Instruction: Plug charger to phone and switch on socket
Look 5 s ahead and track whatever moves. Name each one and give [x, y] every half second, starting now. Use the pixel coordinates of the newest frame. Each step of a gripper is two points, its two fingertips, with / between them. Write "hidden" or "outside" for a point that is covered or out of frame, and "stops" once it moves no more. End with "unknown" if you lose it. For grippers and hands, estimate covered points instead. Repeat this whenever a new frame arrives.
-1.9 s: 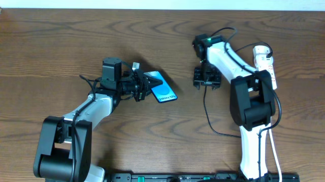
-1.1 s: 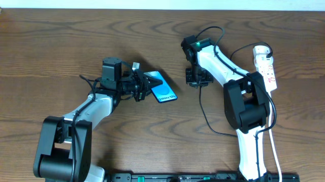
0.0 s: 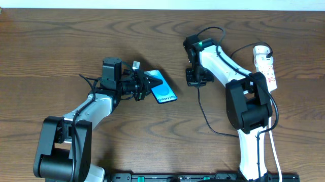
blue-screen smartphone: [160, 86] [160, 74] [160, 67] [161, 64] stops
black charging cable: [233, 98] [235, 97] [233, 98] [229, 100] [228, 100] stops
robot's left gripper: [162, 82]/[162, 82] [163, 64]/[164, 63] [163, 61]/[163, 61] [165, 53]/[165, 53] [167, 57]/[167, 57] stops
robot's right gripper: [197, 86]/[197, 86] [200, 80]/[200, 80] [204, 99]/[204, 99] [184, 110]/[184, 110] [179, 106]/[179, 106] [176, 109]/[176, 109] [174, 107]/[174, 107] [176, 106]/[176, 106] [173, 103]/[173, 103] stops

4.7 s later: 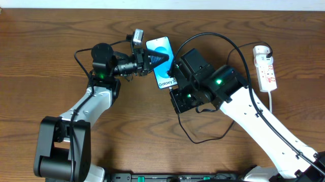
robot's right gripper: [174, 103]/[174, 103] [174, 103]/[174, 103] [175, 105]/[175, 105] [175, 106]/[175, 106] [175, 105]/[175, 105] [174, 104]/[174, 104] [175, 102]/[175, 102] [173, 98]/[173, 98] [170, 94]/[170, 94] [172, 88]/[175, 87] [201, 91]/[213, 87]

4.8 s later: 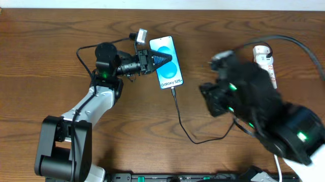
blue-screen smartphone: [166, 62] [165, 60] [165, 60] [163, 59] [167, 61] [176, 62] [188, 61] [192, 67] [191, 71] [186, 75] [186, 77]
black charging cable: [227, 99] [227, 98] [227, 98] [227, 98] [228, 98] [230, 98] [234, 97] stops
robot's left gripper: [171, 57]/[171, 57] [170, 55]/[170, 55] [170, 55]/[170, 55] [169, 55]/[169, 55] [174, 59]/[174, 58] [175, 56]/[175, 56] [195, 54]/[196, 53] [202, 66]/[203, 66] [193, 69]/[194, 68] [188, 75]/[191, 74] [180, 79]/[189, 76]
robot's right gripper: [201, 87]/[215, 82] [177, 100]/[190, 96] [171, 98]/[177, 96] [173, 93]/[173, 93] [171, 89]/[180, 86] [200, 94]/[231, 84] [223, 91]/[261, 84] [225, 93]/[263, 87] [227, 92]/[264, 87] [220, 89]/[256, 85] [215, 87]/[252, 83]

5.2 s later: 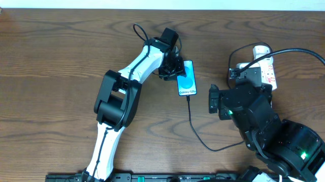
robot's left gripper: [176, 79]/[186, 76] [149, 73]/[165, 70] [109, 66]/[132, 63] [62, 106]/[96, 96] [47, 129]/[83, 118] [30, 148]/[66, 130] outside/[47, 163] outside/[48, 168] outside/[46, 174] outside/[46, 174] outside
robot's right gripper: [213, 86]/[249, 83] [213, 87]/[248, 85] [246, 76]/[274, 88] [273, 77]/[273, 77] [282, 79]/[282, 79] [275, 70]/[275, 70] [275, 64]/[275, 64] [275, 64]/[275, 64] [272, 66]/[272, 66] [271, 70]/[271, 70] outside

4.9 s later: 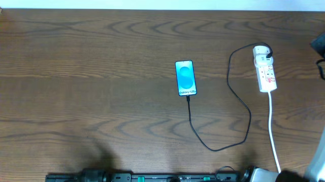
robot's left gripper: outside outside outside outside outside/[40, 166] [59, 121]/[73, 105] [68, 115]/[89, 102] stops
robot's right gripper: outside outside outside outside outside outside outside outside [290, 85]/[319, 98] [264, 77]/[292, 86] [243, 100]/[266, 105]

